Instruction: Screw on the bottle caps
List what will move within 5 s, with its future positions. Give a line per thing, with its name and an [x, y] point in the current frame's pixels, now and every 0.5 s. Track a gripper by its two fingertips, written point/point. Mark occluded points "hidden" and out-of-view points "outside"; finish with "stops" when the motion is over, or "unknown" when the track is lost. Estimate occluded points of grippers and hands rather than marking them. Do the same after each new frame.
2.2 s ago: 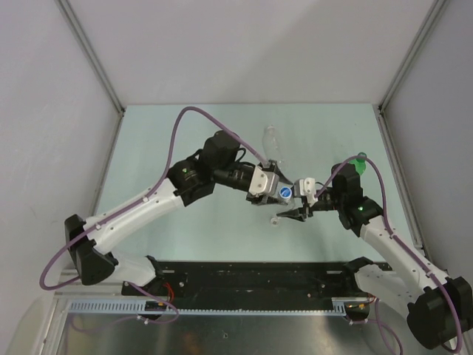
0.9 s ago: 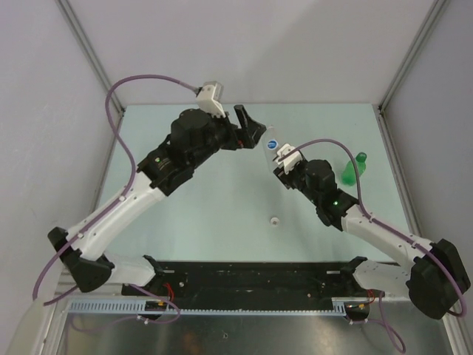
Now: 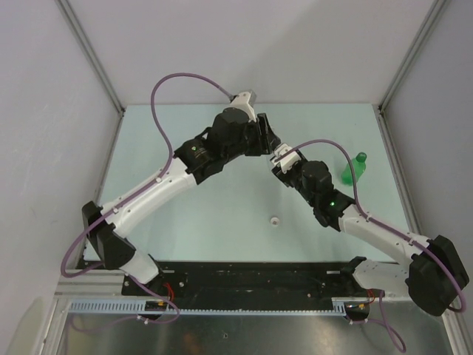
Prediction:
clear bottle with blue cap: [276, 156] [275, 157] [278, 170] [279, 188] [278, 203] [277, 196] [274, 176] [273, 167] [271, 158] [271, 158] [277, 173]
robot's left gripper: [266, 141]/[279, 140] [270, 143]/[277, 143] [279, 154]/[284, 160] [279, 184]/[278, 194] [279, 201]/[273, 217] [275, 176]/[274, 206] [241, 156]/[261, 176] [241, 140]/[265, 138] [256, 148]/[270, 145] [264, 149]/[271, 148] [270, 161]/[275, 165]
robot's right gripper: [280, 165]/[291, 156] [280, 167]/[290, 158] [275, 185]/[281, 173] [271, 211]/[271, 197] [274, 227]/[272, 213] [276, 211]/[275, 196] [276, 178]/[282, 165] [282, 170]/[291, 159] [284, 166]/[293, 156] [285, 166]/[294, 156] [279, 185]/[285, 173]

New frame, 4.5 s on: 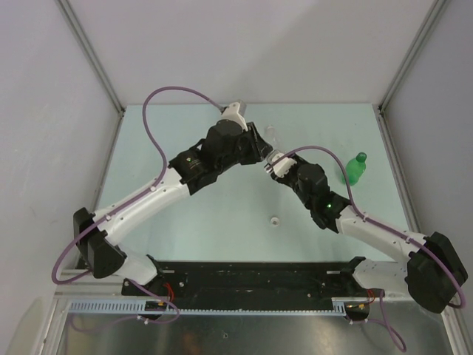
clear bottle with blue cap: [271, 158] [278, 174] [277, 196] [275, 211] [273, 207] [270, 178] [273, 156] [270, 156] [270, 158] [270, 169] [267, 194]
robot's left gripper: [264, 149]/[271, 148] [270, 162]/[275, 167] [275, 189]/[273, 198] [274, 208]/[270, 217] [273, 193]/[263, 222] [234, 159]/[253, 181] [232, 141]/[256, 141] [258, 144]/[276, 141] [264, 143]/[270, 142] [268, 151]/[274, 153] [277, 174]/[277, 176]
robot's right gripper: [284, 166]/[294, 156] [278, 187]/[284, 175] [274, 213]/[275, 199] [277, 228]/[274, 214] [270, 221]/[267, 207] [270, 186]/[273, 172] [279, 163]/[290, 153] [280, 160]/[291, 151] [283, 158]/[294, 150] [278, 174]/[285, 162] [262, 202]/[264, 187]

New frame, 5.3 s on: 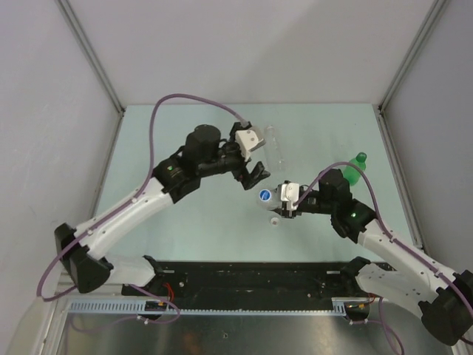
clear bottle with blue cap: [270, 199] [276, 203] [273, 201] [262, 193] [233, 173] [186, 175] [177, 176] stops
robot's left gripper: [255, 147]/[269, 173] [250, 176]/[249, 211] [277, 187]/[273, 214] [276, 193]/[275, 203] [237, 152]/[245, 156] [164, 157]/[171, 154] [161, 157]/[168, 154] [167, 163]/[181, 158] [157, 161]/[183, 151] [172, 163]/[197, 157] [212, 180]/[237, 180]
robot's right gripper: [267, 207]/[269, 192] [270, 215]/[270, 200] [269, 215]/[269, 200] [270, 218]/[270, 195] [274, 195]/[289, 172] [303, 157]/[331, 152] [303, 155]/[331, 152] [309, 150]/[336, 153] [310, 152]/[337, 155] [307, 166]/[334, 171] [293, 175]/[318, 177]

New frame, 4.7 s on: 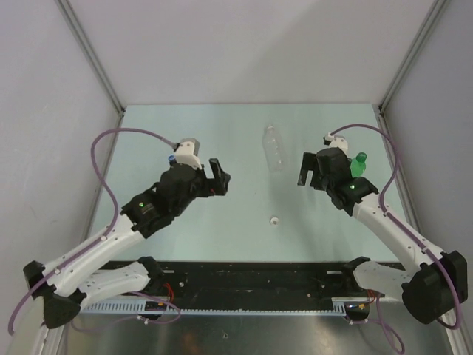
clear uncapped bottle: [274, 149] [274, 149] [274, 149] [274, 149] [275, 149] [268, 149] [252, 151] [246, 161] [246, 165] [244, 166] [245, 177]
robot's left gripper: [202, 175]/[227, 175] [216, 181]/[241, 182] [221, 178]/[246, 179] [221, 178]/[245, 178] [220, 178]/[244, 177] [228, 173]/[251, 166] [234, 164]/[252, 155] [242, 158]/[254, 152] [239, 151]/[249, 150] [241, 157]/[252, 159] [240, 161]/[251, 163]
robot's right gripper: [302, 175]/[329, 179] [285, 164]/[309, 164] [270, 153]/[291, 152] [267, 155]/[287, 154] [271, 156]/[284, 155] [259, 160]/[273, 156] [251, 174]/[264, 167] [244, 189]/[255, 177] [250, 191]/[270, 174] [282, 191]/[308, 185] [286, 192]/[312, 187]

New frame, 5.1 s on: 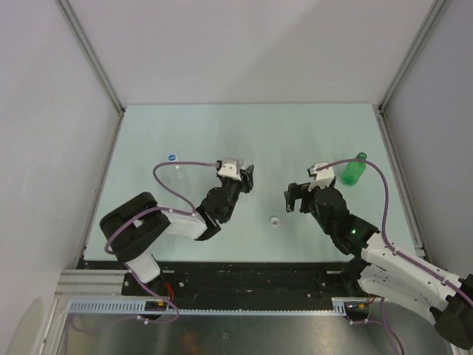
white bottle cap: [274, 220] [274, 220] [274, 220] [274, 220] [274, 220] [274, 220] [274, 220] [271, 218] [267, 204] [269, 207] [264, 210]
robot's left gripper: [240, 162]/[252, 164] [237, 164]/[256, 167] [235, 166]/[258, 170] [230, 169]/[256, 174] [228, 193]/[254, 199] [225, 213]/[248, 219] [222, 219]/[244, 221] [232, 222]/[251, 225] [238, 192]/[250, 198] [259, 198]/[259, 209] [262, 205]/[258, 214]
robot's right gripper: [286, 192]/[311, 187] [286, 193]/[311, 187] [285, 193]/[311, 188] [281, 197]/[306, 191] [279, 214]/[300, 210] [275, 220]/[287, 219] [276, 220]/[279, 220] [272, 220]/[272, 220] [267, 199]/[267, 199] [271, 200]/[271, 200] [265, 203]/[265, 203]

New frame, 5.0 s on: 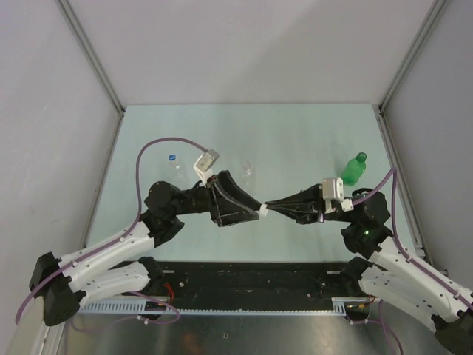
white bottle cap: [263, 210] [262, 210] [261, 210] [258, 204] [240, 183] [231, 181] [230, 181] [229, 181] [229, 181] [228, 181] [227, 164]
robot's left gripper: [263, 206]/[259, 214] [264, 207]/[260, 215] [265, 211]/[262, 215] [262, 206]/[260, 210] [240, 183]/[242, 185] [231, 182]/[234, 183] [230, 183]/[233, 184] [229, 182]/[232, 184] [228, 183]/[232, 184] [227, 183]/[231, 184] [225, 166]/[230, 167]
robot's right gripper: [265, 203]/[265, 203] [264, 204]/[264, 204] [262, 204]/[262, 204] [263, 212]/[265, 188] [264, 184]/[282, 161] [259, 208]/[274, 189] [251, 205]/[264, 186] [242, 198]/[254, 179] [239, 195]/[249, 176] [239, 192]/[245, 180] [242, 187]/[248, 173]

